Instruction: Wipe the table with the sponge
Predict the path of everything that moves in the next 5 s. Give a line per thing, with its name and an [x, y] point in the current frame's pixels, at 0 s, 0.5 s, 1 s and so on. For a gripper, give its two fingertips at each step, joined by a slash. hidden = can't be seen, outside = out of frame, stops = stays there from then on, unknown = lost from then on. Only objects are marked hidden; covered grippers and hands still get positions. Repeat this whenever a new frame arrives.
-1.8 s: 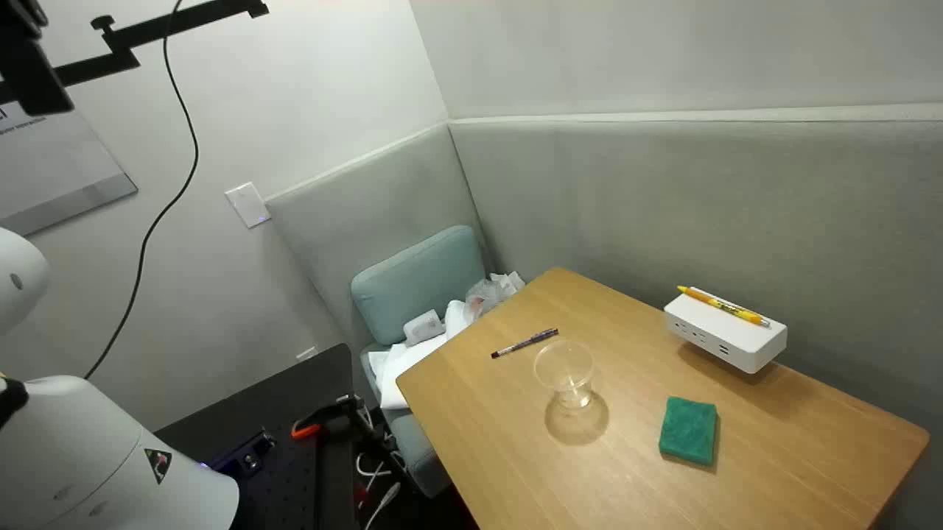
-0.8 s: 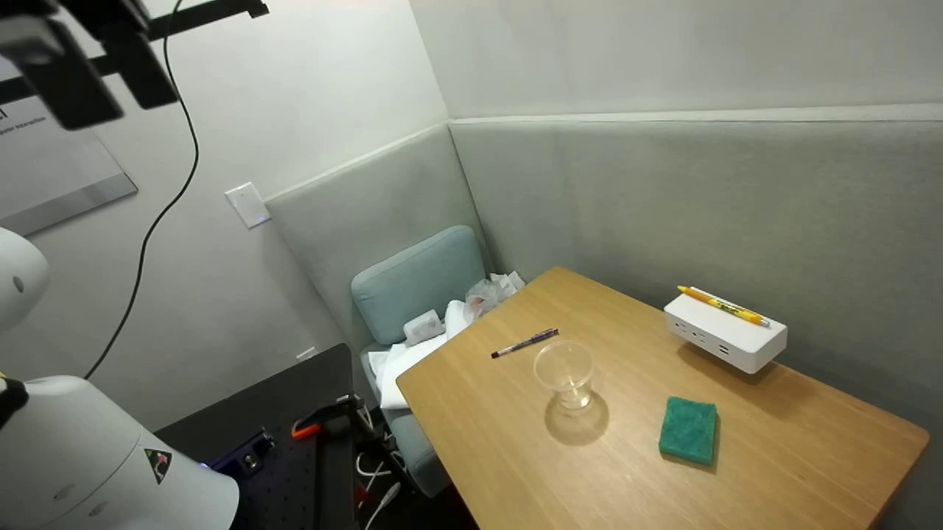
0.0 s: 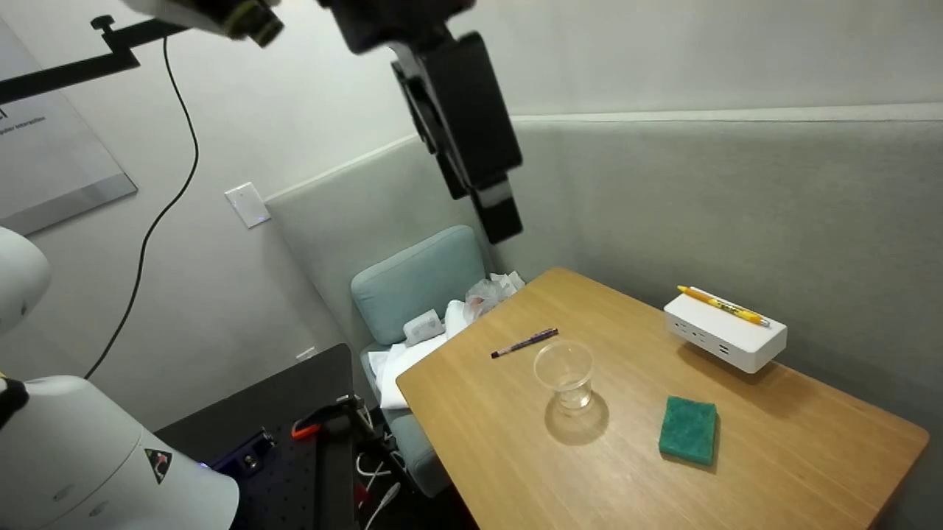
gripper: [503, 235]/[464, 197] [583, 296]/[535, 245] [585, 300]/[539, 247] [622, 331]/[580, 271] [651, 368]/[613, 308] [693, 392]/[655, 331] [715, 412]/[677, 351] [709, 421]/[674, 363] [691, 444]/[660, 385] [690, 459]/[661, 400] [695, 463]/[671, 414]

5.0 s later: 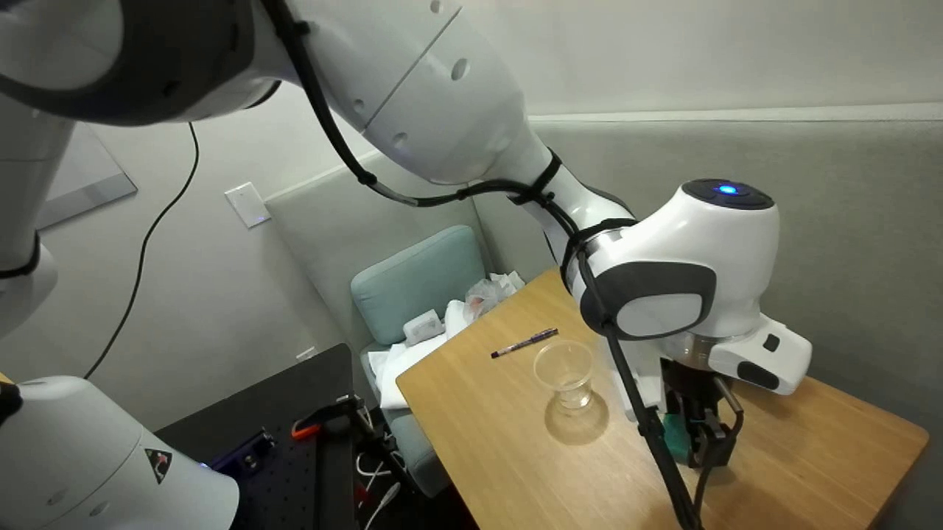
green sponge: [688, 433] [691, 440] [693, 447] [695, 453] hidden hidden hidden [636, 494] [621, 460] hidden hidden
gripper: [695, 463]/[671, 414] [694, 453]/[682, 428] [692, 445]/[689, 441] [687, 472]/[685, 467] outside outside outside [629, 495]/[626, 490] [614, 468]/[612, 463] outside outside

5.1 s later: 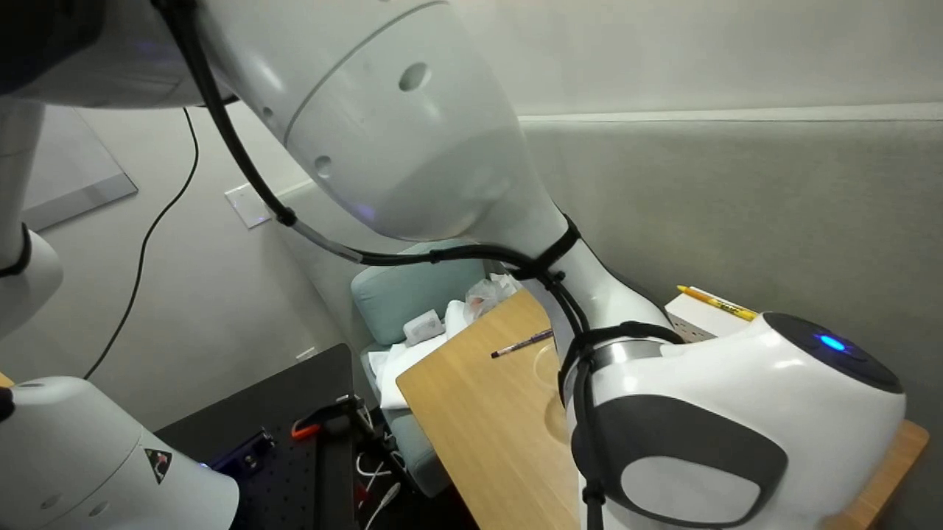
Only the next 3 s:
green sponge: hidden [714, 510] [761, 437] [774, 435] stops
gripper: outside outside/[697, 528] [756, 444]/[754, 438] [764, 451]/[757, 432] [783, 458]/[759, 397] [765, 458]/[730, 384] [725, 447]/[684, 374]

